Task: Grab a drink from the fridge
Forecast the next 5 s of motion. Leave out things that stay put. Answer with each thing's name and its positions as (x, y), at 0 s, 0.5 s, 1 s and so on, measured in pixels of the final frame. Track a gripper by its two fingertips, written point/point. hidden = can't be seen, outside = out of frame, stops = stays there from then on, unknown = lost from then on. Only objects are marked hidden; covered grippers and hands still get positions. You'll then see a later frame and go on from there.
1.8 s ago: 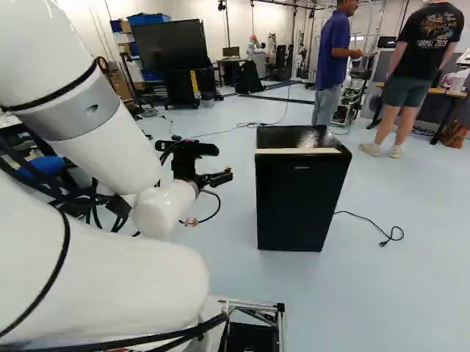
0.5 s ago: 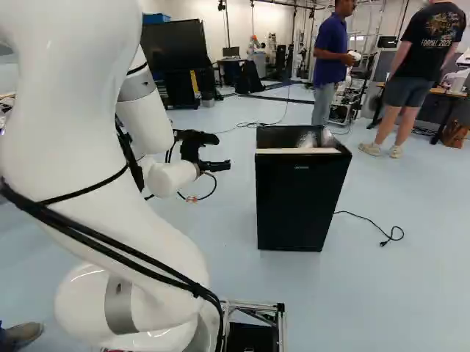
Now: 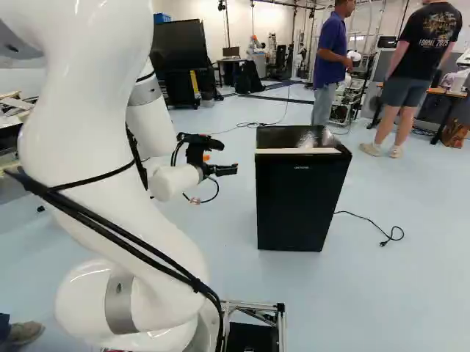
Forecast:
gripper: (237, 165)/(209, 157) (246, 169)/(222, 158) (253, 173)/(231, 161) (258, 172)/(238, 161) (261, 169)/(242, 156) (264, 168)/(245, 155) (268, 168)/(249, 155) (272, 168)/(254, 155) (274, 169)/(257, 155) (273, 172)/(255, 158) (267, 173)/(247, 160)

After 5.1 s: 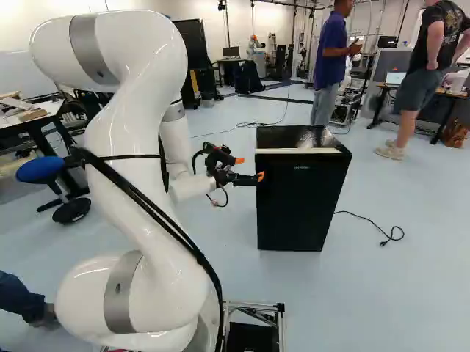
black mini fridge door: (299, 199) (299, 199) (299, 199) (299, 199) (299, 199) (299, 199) (299, 199) (300, 203) (302, 207) (303, 212) (307, 216)
gripper: (264, 173)/(245, 160) (258, 169)/(239, 156) (258, 166)/(239, 154) (261, 166)/(242, 153) (264, 166)/(246, 153) (268, 166)/(250, 154) (272, 168)/(255, 155) (276, 173)/(258, 159) (280, 180)/(262, 164) (285, 186)/(266, 169) (296, 199)/(279, 177)

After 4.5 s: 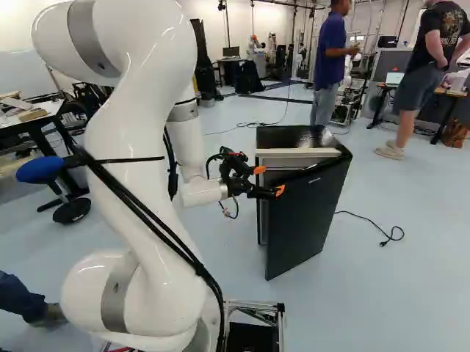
black mini fridge door: (303, 212) (307, 216) (310, 220) (314, 224) (319, 227) (325, 231) (340, 236) (352, 238) stops
red soda can: hidden hidden hidden hidden hidden (325, 215) (338, 218) (350, 220) (354, 221) stops
gripper: (285, 186)/(266, 169) (296, 199)/(279, 177) (307, 212)/(292, 186) (319, 225)/(305, 195) (337, 237)/(324, 202) (356, 249)/(342, 209) (377, 258)/(365, 215) (393, 264)/(383, 219) (393, 277)/(383, 229) (384, 275)/(367, 227) (362, 255)/(336, 213)

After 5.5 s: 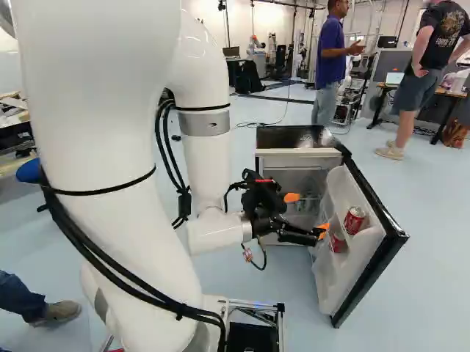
gripper: (329, 225)/(300, 197) (317, 210)/(287, 188) (305, 194)/(273, 180) (297, 187)/(264, 177) (298, 192)/(267, 181) (306, 194)/(275, 182) (316, 197)/(286, 182) (328, 201)/(302, 184) (334, 208)/(309, 188) (339, 213)/(314, 191) (344, 218)/(319, 194)

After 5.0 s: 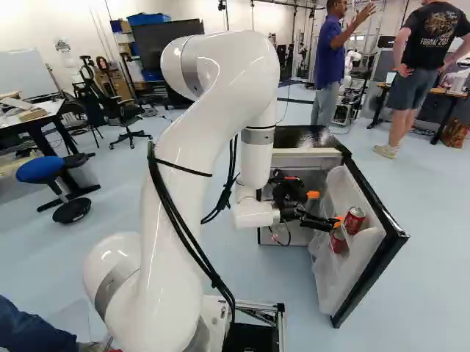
gripper: (344, 218)/(319, 194) (347, 222)/(323, 197) (345, 224)/(322, 200) (345, 222)/(323, 199) (345, 221)/(325, 198) (347, 225)/(329, 200) (348, 227)/(332, 202) (347, 231)/(333, 203) (346, 226)/(331, 199) (350, 226)/(336, 199) (355, 227)/(341, 199)

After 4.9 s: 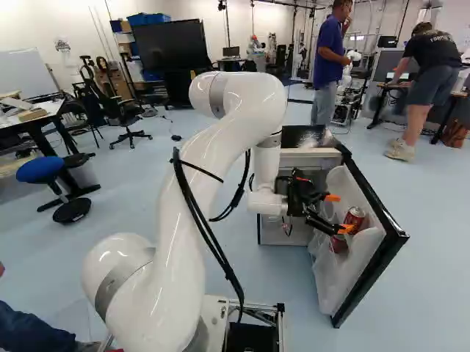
black mini fridge door: (356, 238) (356, 238) (356, 238) (356, 238) (356, 238) (356, 238) (356, 238) (352, 237) (349, 237) stops
gripper: (355, 227)/(340, 199) (358, 228)/(346, 199) (362, 226)/(353, 201) (365, 222)/(359, 206) (366, 220)/(360, 208) (366, 219)/(360, 207) (368, 217)/(362, 203) (365, 218)/(359, 205) (363, 220)/(357, 206) stops

